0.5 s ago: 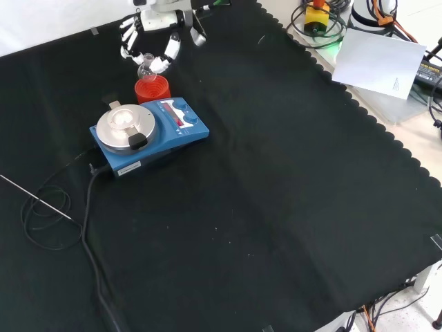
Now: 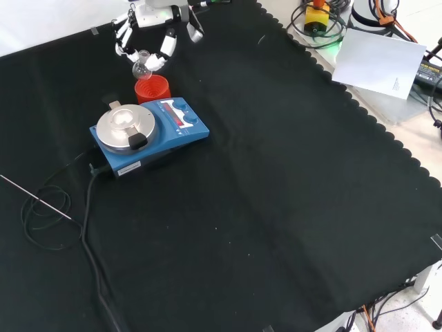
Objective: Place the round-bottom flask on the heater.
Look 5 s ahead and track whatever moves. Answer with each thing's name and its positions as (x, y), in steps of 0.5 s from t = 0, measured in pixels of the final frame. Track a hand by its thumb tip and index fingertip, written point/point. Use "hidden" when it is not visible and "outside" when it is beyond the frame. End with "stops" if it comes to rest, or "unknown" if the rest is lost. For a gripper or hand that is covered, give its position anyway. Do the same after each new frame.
clear glass round-bottom flask: (142, 66) (127, 68) (113, 71) (113, 90) (115, 98) (116, 104) (116, 107) (117, 110) (117, 114) stops
white robot hand: (148, 66)/(136, 59) (134, 67)/(121, 61) (119, 68)/(106, 62) (119, 86)/(106, 82) (122, 95)/(108, 91) (121, 100)/(109, 96) (121, 102)/(109, 99) (119, 102)/(108, 100) (117, 96)/(111, 93) (118, 92)/(110, 89) (119, 88)/(108, 84)

